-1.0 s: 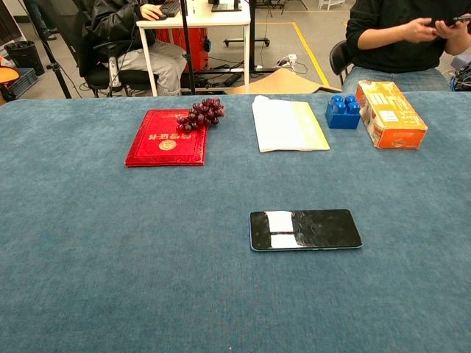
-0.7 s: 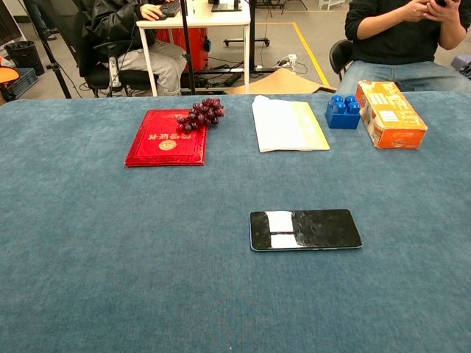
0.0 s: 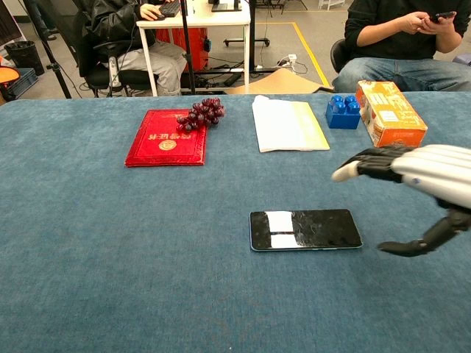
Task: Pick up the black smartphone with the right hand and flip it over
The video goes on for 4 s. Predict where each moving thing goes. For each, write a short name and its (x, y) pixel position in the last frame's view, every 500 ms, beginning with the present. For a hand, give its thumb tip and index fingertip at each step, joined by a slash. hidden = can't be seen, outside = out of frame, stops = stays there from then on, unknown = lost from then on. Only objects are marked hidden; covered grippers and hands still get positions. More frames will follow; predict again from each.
black smartphone with light blue back: (305, 230) (305, 230) (305, 230) (304, 230) (301, 226) (301, 228) (304, 201) (290, 193) (290, 193)
silver and black robot hand: (378, 246)/(333, 177) (328, 260)/(288, 203) (318, 255)/(284, 204) (308, 253)/(277, 210) (305, 246)/(274, 208) (311, 234)/(281, 228) (307, 200)/(275, 185) (286, 158)/(269, 118) (312, 135)/(286, 81)
human hand of person in black sweater on the left: (428, 15)/(432, 26) (440, 4)/(454, 10) (447, 7)/(461, 12) (443, 10)/(459, 15) stops
human hand of person in black sweater on the right: (440, 18)/(425, 20) (391, 72)/(384, 83) (393, 74)/(385, 83) (391, 74)/(383, 83) (391, 74)/(383, 83) (391, 74)/(383, 83) (391, 74)/(383, 83) (391, 74)/(383, 83) outside

